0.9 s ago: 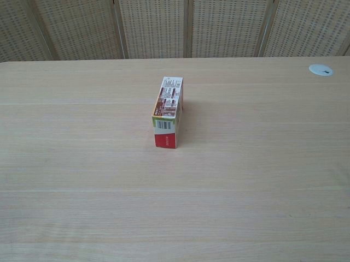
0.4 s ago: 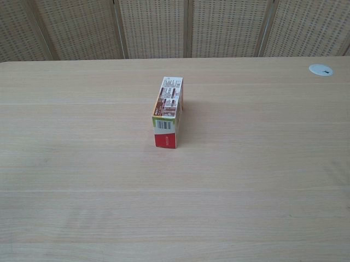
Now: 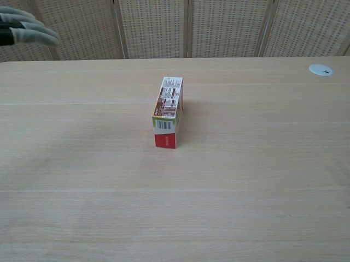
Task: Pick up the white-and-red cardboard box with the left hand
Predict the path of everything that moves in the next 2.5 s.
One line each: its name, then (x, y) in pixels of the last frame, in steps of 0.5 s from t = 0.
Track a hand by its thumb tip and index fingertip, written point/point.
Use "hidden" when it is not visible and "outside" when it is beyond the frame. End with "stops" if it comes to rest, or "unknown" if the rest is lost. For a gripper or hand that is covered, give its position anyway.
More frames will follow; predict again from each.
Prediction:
white-and-red cardboard box: (168, 112) (168, 112) (168, 112) (168, 109) (164, 88) (151, 45)
left robot hand: (0, 90)/(59, 44) (78, 112)/(137, 77) (127, 116)/(185, 91) (147, 128)/(195, 108) (154, 106)/(174, 91) (142, 67)/(163, 45)

